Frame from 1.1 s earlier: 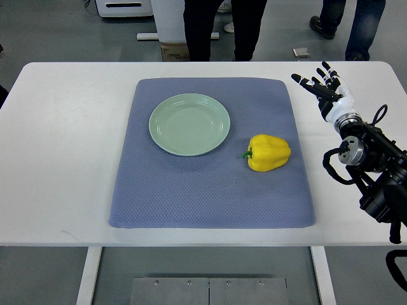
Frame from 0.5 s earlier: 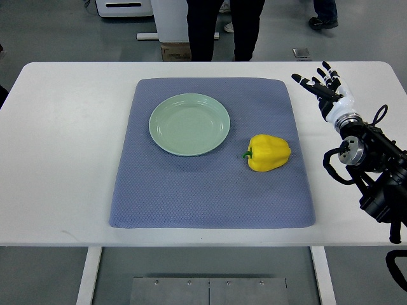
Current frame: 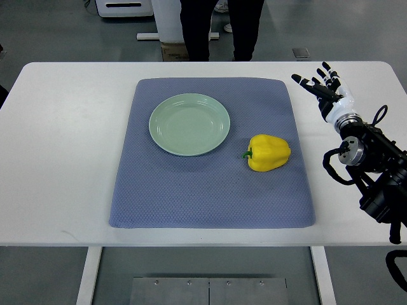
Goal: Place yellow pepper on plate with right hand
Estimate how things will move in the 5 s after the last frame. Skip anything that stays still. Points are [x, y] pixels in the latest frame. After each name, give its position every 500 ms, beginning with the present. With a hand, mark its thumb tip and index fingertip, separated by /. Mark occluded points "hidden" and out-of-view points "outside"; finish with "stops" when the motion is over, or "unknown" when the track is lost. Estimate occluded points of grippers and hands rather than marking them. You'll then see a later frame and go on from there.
black and white robot hand: [292, 76]/[323, 62] [293, 76]/[324, 62] [293, 75]/[325, 62] [295, 75]/[326, 60] [294, 81]/[321, 47] [283, 103]/[293, 49] [280, 125]/[279, 71] [277, 148]/[266, 92] [274, 168]/[254, 113] [269, 173]/[249, 126] [265, 170]/[247, 138]

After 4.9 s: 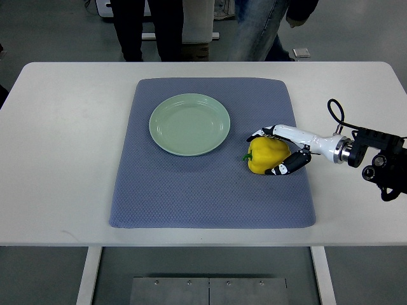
yellow bell pepper: [268, 155] [265, 141] [249, 116] [215, 112] [190, 108] [198, 108] [200, 117] [200, 122] [203, 124] stops
black and white robot hand: [265, 172]/[247, 140] [261, 158]/[246, 126] [244, 133]/[231, 99] [209, 129]/[197, 96] [184, 125]/[173, 92] [191, 124]/[183, 91] [193, 133]/[185, 101] [193, 139]/[185, 103] [197, 144]/[186, 91] [191, 139]/[181, 84] [229, 100]/[236, 49]

